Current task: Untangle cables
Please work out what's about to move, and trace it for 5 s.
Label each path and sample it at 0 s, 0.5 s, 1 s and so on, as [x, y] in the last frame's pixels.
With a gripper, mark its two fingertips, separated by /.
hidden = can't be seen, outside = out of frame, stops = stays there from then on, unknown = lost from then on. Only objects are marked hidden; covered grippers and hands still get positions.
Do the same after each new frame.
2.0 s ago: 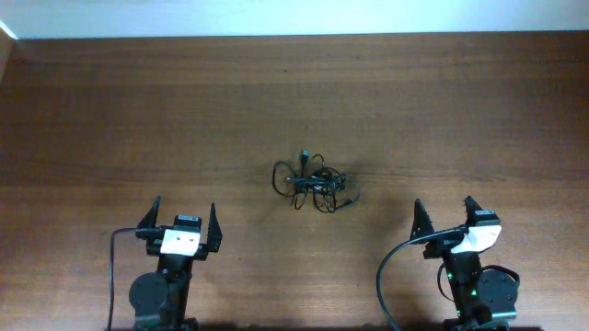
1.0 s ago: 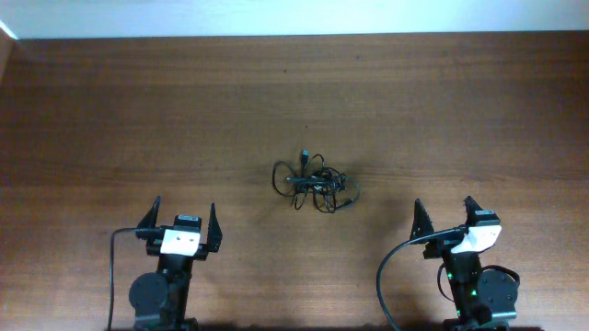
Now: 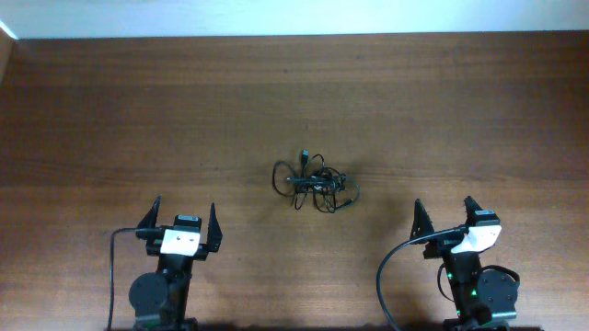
robot's left gripper: [160, 199]/[210, 205] [160, 199]/[210, 205] [160, 199]/[210, 205] [160, 199]/[210, 205] [160, 199]/[210, 205] [158, 198]/[209, 203] [153, 186]/[206, 191] [164, 110]/[215, 122] [219, 108]/[257, 118] [273, 125]/[296, 132] [316, 173]/[325, 188]
robot's right gripper: [418, 201]/[465, 198] [418, 201]/[465, 198] [418, 201]/[465, 198] [418, 201]/[465, 198] [419, 201]/[464, 198] [415, 202]/[461, 198] [422, 200]/[471, 193] [422, 171]/[474, 166] [446, 146]/[494, 156] [429, 152]/[467, 165] [428, 152]/[466, 165]

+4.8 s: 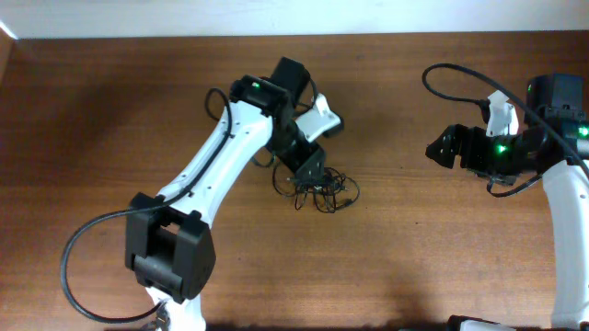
tangled black cable bundle: [316, 183] [318, 185] [328, 154] [334, 114] [325, 107] [313, 112] [286, 115] [236, 111] [300, 115] [310, 133] [319, 152]
robot's left gripper: [308, 160]/[320, 172] [318, 180]/[325, 193] [323, 186]/[327, 193] [324, 108]/[324, 108] [316, 104]/[316, 104] [294, 95]/[294, 95] [225, 89]/[225, 89] [217, 84]/[217, 84] [285, 77]/[285, 77] [292, 72]/[292, 72] [219, 70]/[240, 72]
robot's right gripper: [428, 152]/[466, 165] [428, 152]/[466, 165] [428, 152]/[466, 165] [418, 124]/[446, 132] [343, 92]/[359, 92] [382, 109]/[382, 109] [404, 158]/[404, 158] [395, 131]/[404, 134] [312, 119]/[334, 122] [322, 111]/[322, 111] [377, 148]/[377, 148]

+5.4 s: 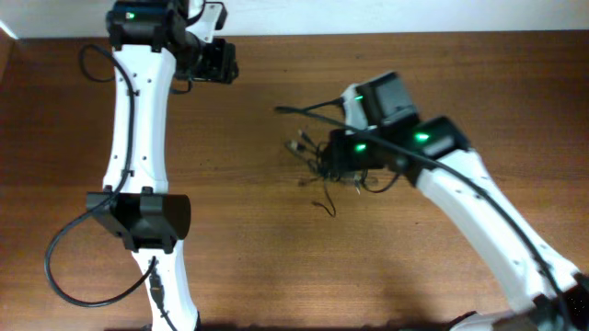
tangled black cable bundle: [327, 166] [323, 183] [320, 200] [317, 201] [316, 139] [315, 87] [301, 107] [287, 127] [310, 103] [334, 118] [337, 110]
robot's left gripper: [209, 72]/[236, 73] [258, 99]/[279, 106] [306, 182]/[318, 196] [314, 197]/[314, 197] [319, 100]/[319, 100] [321, 72]/[321, 72] [287, 58]/[287, 58] [255, 105]/[255, 105] [304, 77]/[304, 77] [320, 88]/[320, 88] [329, 80]/[329, 80]
robot's right gripper: [324, 155]/[325, 155] [395, 126]/[435, 141] [411, 124]/[451, 141] [411, 124]/[451, 141] [364, 104]/[393, 112] [319, 77]/[343, 86] [367, 104]/[367, 104] [382, 137]/[385, 138] [376, 112]/[398, 118] [366, 94]/[380, 98] [355, 106]/[369, 107]

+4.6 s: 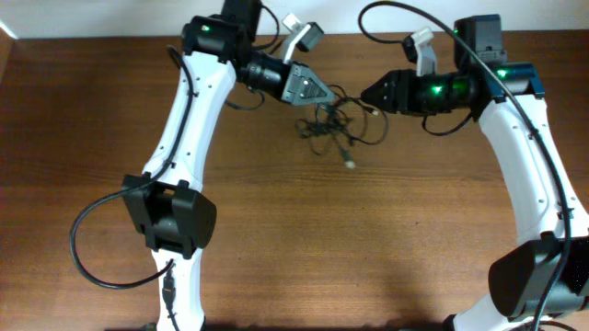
tangled black cable bundle: [338, 123] [340, 108] [351, 107] [309, 121] [268, 121] [304, 104] [304, 98] [292, 115] [281, 130] [283, 130] [298, 135]
robot's left gripper: [331, 94]/[331, 94] [330, 78]/[330, 78] [295, 92]/[295, 92] [236, 99]/[236, 99] [259, 95]/[259, 95] [293, 70]/[293, 70] [294, 60]/[294, 60] [289, 88]/[289, 88] [272, 113]/[302, 133] [209, 102]/[242, 103] [283, 136]/[303, 132]
robot's right gripper: [361, 97]/[376, 100] [357, 105]/[368, 105] [418, 110]/[418, 110] [436, 130]/[436, 130] [364, 129]/[393, 136] [336, 115]/[359, 124] [313, 112]/[324, 118] [367, 118]/[367, 118] [380, 126]/[383, 127] [383, 129]/[387, 131] [385, 130]/[390, 133]

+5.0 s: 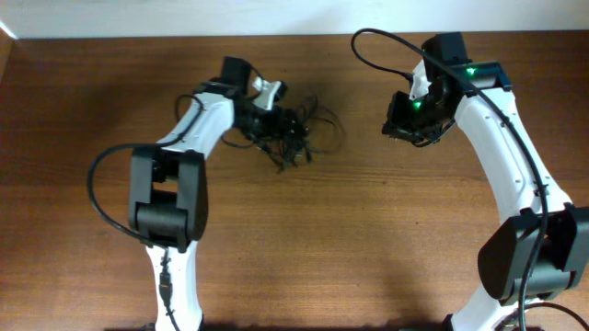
tangled black cable bundle: [298, 135] [314, 137] [311, 120] [310, 107] [253, 74] [265, 70] [286, 65] [279, 54] [291, 127] [302, 157] [303, 163]
robot's left gripper: [283, 136]/[303, 132] [300, 143]/[313, 143] [309, 112]/[310, 112] [325, 101]/[325, 101] [276, 62]/[276, 62] [232, 46]/[233, 46] [277, 39]/[278, 39] [274, 11]/[275, 11] [216, 57]/[222, 56] [279, 115]/[286, 116] [278, 139]/[300, 137]
robot's right gripper: [385, 130]/[390, 133] [384, 130]/[390, 133] [369, 122]/[374, 124] [326, 106]/[336, 110] [333, 98]/[333, 98] [354, 95]/[368, 104] [301, 106]/[316, 110] [309, 130]/[315, 134] [367, 143]/[367, 143] [380, 141]/[413, 152] [383, 141]/[418, 152]

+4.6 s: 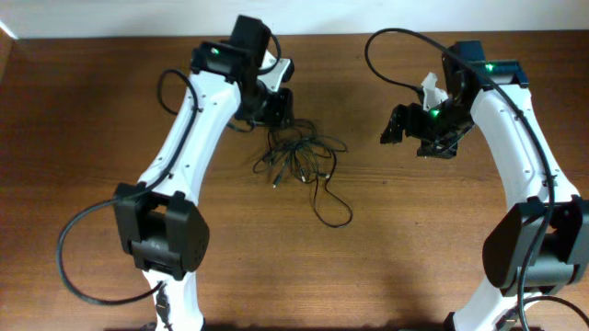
tangled black cable bundle: [303, 160] [303, 164] [304, 170] [311, 170] [335, 139] [332, 116] [328, 109] [307, 152] [286, 182] stops
robot's left gripper: [278, 121]/[291, 122] [287, 139]/[309, 140] [294, 167]/[307, 171] [303, 158]/[306, 159] [320, 116]/[320, 116] [316, 109]/[316, 109] [259, 52]/[259, 52] [203, 94]/[220, 91] [282, 118]/[294, 121] [248, 140]/[284, 151] [284, 175]/[308, 189]
robot's right gripper: [383, 140]/[416, 152] [383, 141]/[418, 152] [383, 141]/[419, 152] [383, 140]/[419, 152] [371, 126]/[401, 138] [332, 116]/[349, 124] [377, 147]/[377, 147] [343, 170]/[369, 172] [367, 136]/[405, 151] [413, 133]/[452, 151] [414, 133]/[453, 151]

